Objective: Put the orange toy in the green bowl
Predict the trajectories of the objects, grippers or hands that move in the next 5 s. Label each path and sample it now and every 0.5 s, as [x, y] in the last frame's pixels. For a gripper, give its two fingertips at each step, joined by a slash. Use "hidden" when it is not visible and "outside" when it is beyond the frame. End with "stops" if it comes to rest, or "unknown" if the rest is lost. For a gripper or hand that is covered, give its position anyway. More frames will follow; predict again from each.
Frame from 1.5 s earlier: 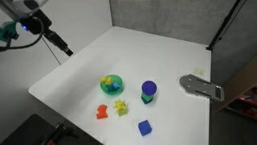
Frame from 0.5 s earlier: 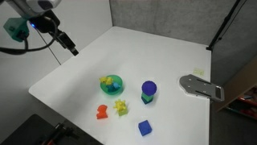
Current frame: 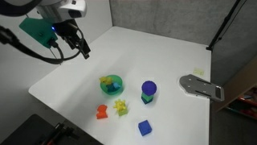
gripper: [87, 58]/[75, 50] [96, 65]/[84, 57] [104, 72]/[93, 64] [104, 80]/[94, 72] [105, 93]/[94, 85] [109, 100]/[97, 94] [108, 105]/[96, 100] [107, 111]/[94, 106] [107, 112]/[94, 108] [107, 112]/[94, 109] [104, 112]/[98, 111]

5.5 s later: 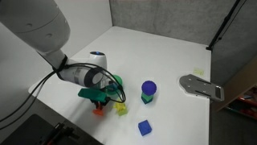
orange toy: [99, 109] [100, 97] [101, 84] [102, 75] [105, 79] [109, 83] [112, 86] stops
gripper: [102, 109]/[98, 108] [96, 96]/[93, 96] [96, 81]/[94, 80] [105, 72]/[103, 71] [112, 76]/[110, 75] [111, 82]/[109, 81] [113, 83]/[105, 78] [116, 69]/[104, 63] [111, 65]/[98, 58] [100, 67]/[85, 59] [87, 61]/[70, 54]

